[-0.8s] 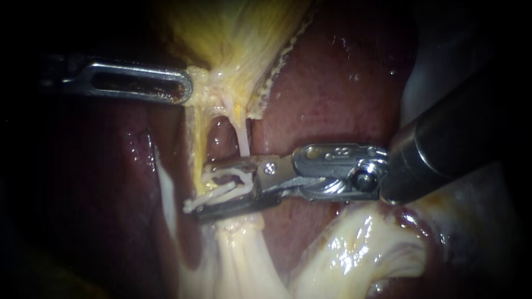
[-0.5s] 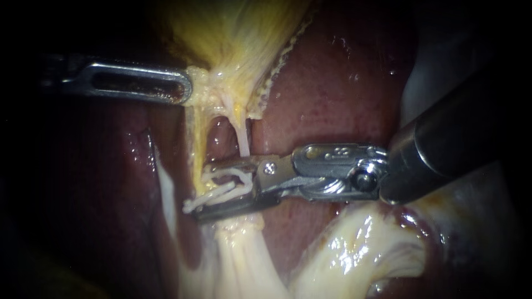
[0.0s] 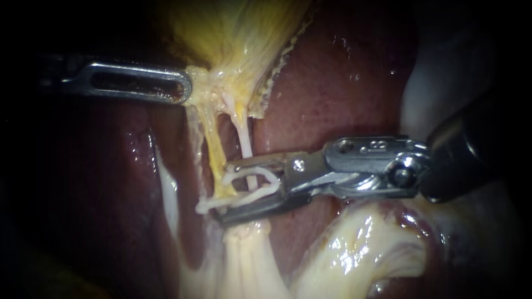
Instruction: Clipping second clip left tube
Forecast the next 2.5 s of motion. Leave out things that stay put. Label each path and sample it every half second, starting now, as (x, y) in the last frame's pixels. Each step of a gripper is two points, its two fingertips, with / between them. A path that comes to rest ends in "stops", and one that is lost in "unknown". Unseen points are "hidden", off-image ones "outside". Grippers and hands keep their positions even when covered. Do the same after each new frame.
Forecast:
white surgical clip: (241, 188) (246, 183) (244, 182) (232, 187) (220, 193) (211, 204)
right gripper: (217, 218)/(227, 166) (224, 208)/(235, 159) (222, 205)/(233, 159) (207, 213)/(215, 170) (192, 222)/(198, 181) (180, 216)/(183, 193)

